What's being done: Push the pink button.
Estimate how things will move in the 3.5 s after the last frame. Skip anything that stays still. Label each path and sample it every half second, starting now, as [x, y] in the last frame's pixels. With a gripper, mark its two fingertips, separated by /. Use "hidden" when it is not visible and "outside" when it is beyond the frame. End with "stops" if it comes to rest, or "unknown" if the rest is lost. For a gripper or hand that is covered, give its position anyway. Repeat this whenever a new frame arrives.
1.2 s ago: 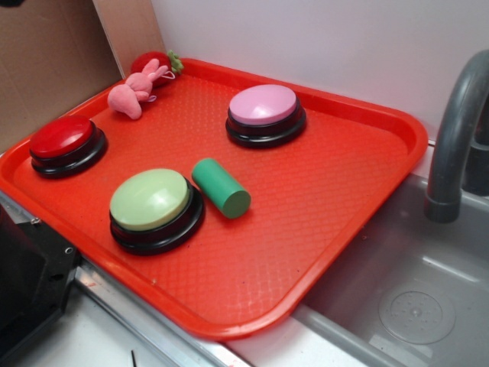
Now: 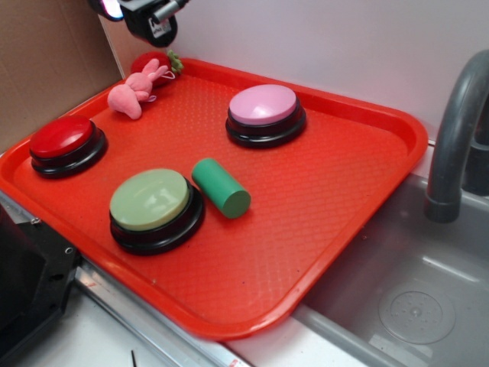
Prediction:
robot's right gripper: [128, 16]/[164, 33] [185, 32]/[218, 51] [233, 73]/[266, 94] [244, 94]/[279, 114] [240, 91]/[275, 111] [228, 71]/[264, 90] [216, 53]/[255, 73] [211, 40]/[251, 62]

